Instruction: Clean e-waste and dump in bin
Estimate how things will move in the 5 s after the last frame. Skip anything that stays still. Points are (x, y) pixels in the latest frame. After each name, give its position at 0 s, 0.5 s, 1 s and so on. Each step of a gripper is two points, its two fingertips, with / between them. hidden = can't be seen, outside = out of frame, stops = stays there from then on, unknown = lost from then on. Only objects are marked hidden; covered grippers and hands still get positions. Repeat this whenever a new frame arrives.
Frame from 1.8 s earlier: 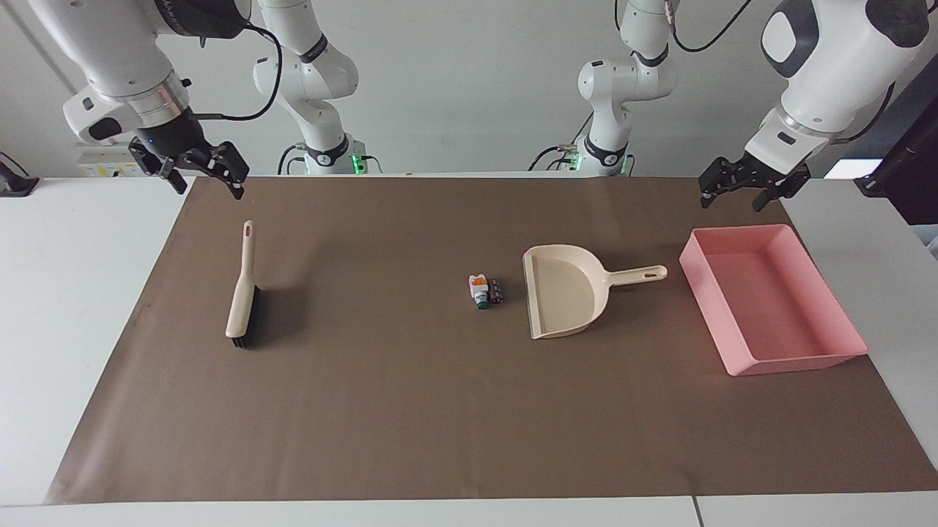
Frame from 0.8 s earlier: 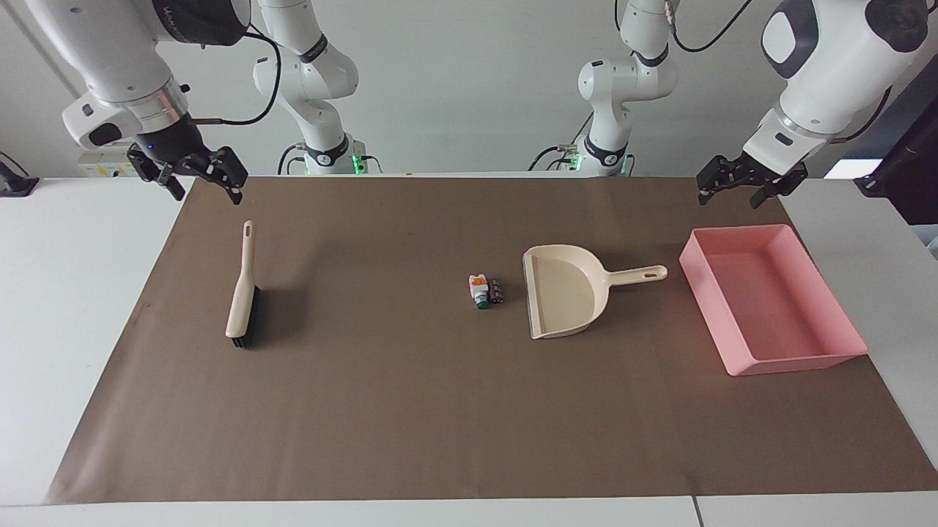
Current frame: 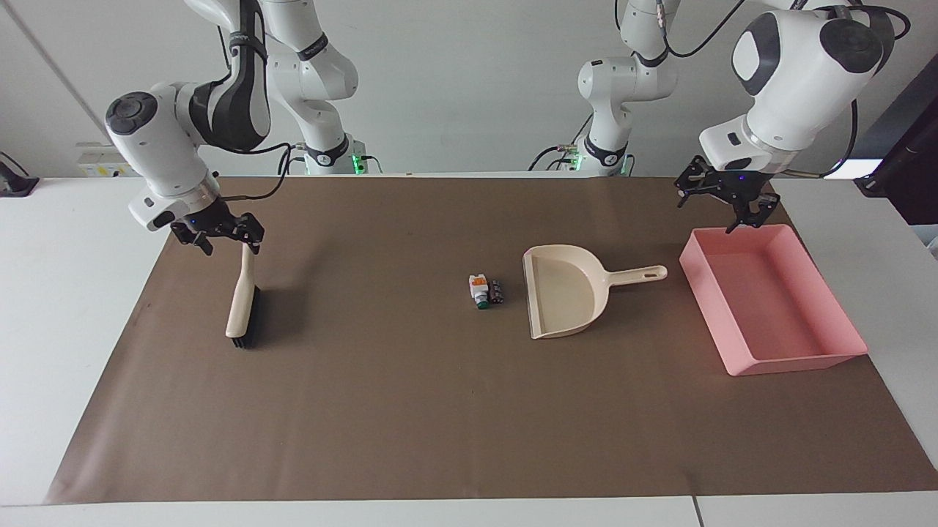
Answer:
beige hand brush with black bristles: (243, 294) (243, 294) (243, 294) (245, 294) (252, 291) (325, 276) (390, 263) (433, 259) (472, 262) (513, 262) (522, 253)
white push-button switch with green cap: (479, 291) (479, 291) (479, 291) (479, 291) (479, 291) (479, 291) (479, 291) (479, 291) (495, 293) (527, 297) (545, 302)
small black electronic component: (495, 291) (495, 291) (495, 291) (495, 291) (495, 291) (495, 291) (495, 291) (495, 291) (511, 291) (547, 290) (578, 293)
robot's left gripper: (685, 204)/(731, 227) (657, 234)/(685, 266) (642, 257)/(659, 285) (634, 258)/(645, 284) (622, 262)/(632, 287) (623, 267)/(630, 284) (635, 267)/(639, 278) (627, 266)/(630, 278) (617, 270)/(619, 282) stops
robot's right gripper: (211, 252)/(255, 251) (222, 261)/(261, 261) (229, 262)/(266, 261) (243, 265)/(256, 263) (250, 257)/(261, 256) (327, 241)/(338, 241) (400, 225)/(410, 226) (429, 227)/(439, 228) (465, 234)/(475, 234) (520, 232)/(530, 231) (529, 222)/(539, 221)

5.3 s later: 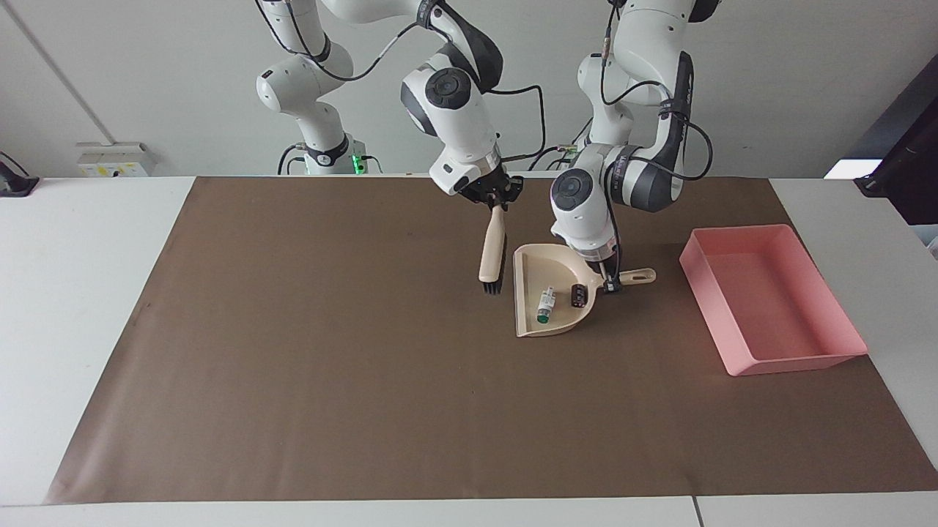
beige hand brush with black bristles: (494, 242) (375, 240) (263, 268) (245, 292) (237, 296) stops
beige dustpan: (561, 288) (583, 284) (637, 269) (702, 260) (763, 259) (803, 268) (820, 281) (822, 282) (836, 274) (799, 263) (713, 263)
white push-button switch with green cap: (545, 305) (568, 302) (623, 286) (694, 280) (757, 280) (800, 288) (816, 300) hidden hidden hidden hidden
small black electronic component: (579, 296) (600, 293) (653, 280) (718, 275) (781, 271) (818, 275) (804, 297) (760, 337) (769, 338) (779, 358) (780, 359)
robot's left gripper: (616, 277)/(618, 288) (639, 276)/(642, 288) (701, 263)/(704, 276) (768, 257)/(773, 270) (836, 249)/(842, 263) (882, 238)/(892, 251) (891, 242)/(901, 255) (897, 238)/(908, 251) (917, 224)/(928, 237) (885, 221)/(896, 234) (785, 237)/(792, 251)
robot's right gripper: (495, 209)/(506, 209) (384, 201)/(395, 202) (265, 230)/(277, 230) (248, 262)/(259, 262) (240, 261)/(251, 261) (231, 265)/(256, 264) (222, 259)/(268, 260) (232, 235)/(280, 240) (189, 187)/(240, 192) (182, 199)/(236, 202) (180, 199)/(235, 202)

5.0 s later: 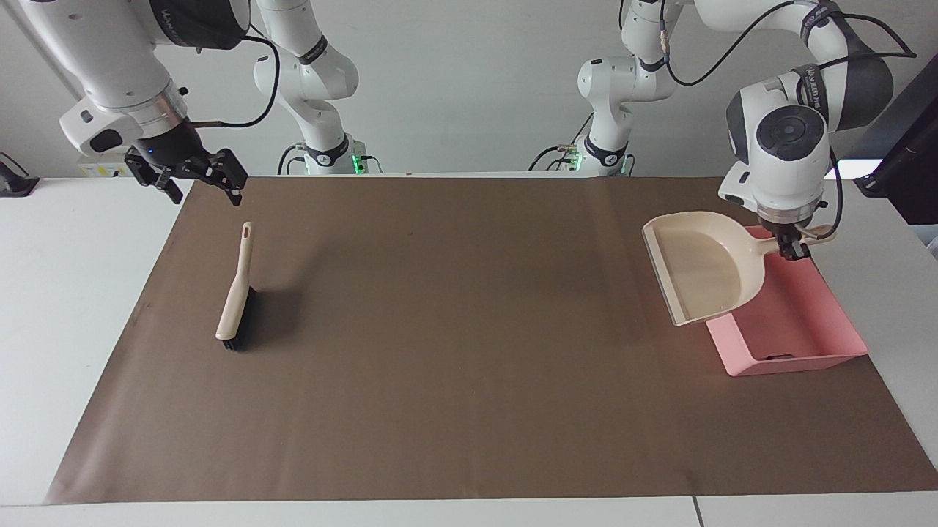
beige dustpan: (712, 263) (609, 276) (558, 282) (547, 281) stops
robot's left gripper: (784, 238)/(791, 251) (672, 255)/(677, 268) (611, 265)/(615, 276) (599, 269)/(602, 280) (611, 251)/(622, 276) (667, 229)/(702, 255) (663, 235)/(707, 246) (695, 221)/(740, 226) (697, 202)/(742, 202) (699, 197)/(744, 196) (710, 204)/(757, 203)

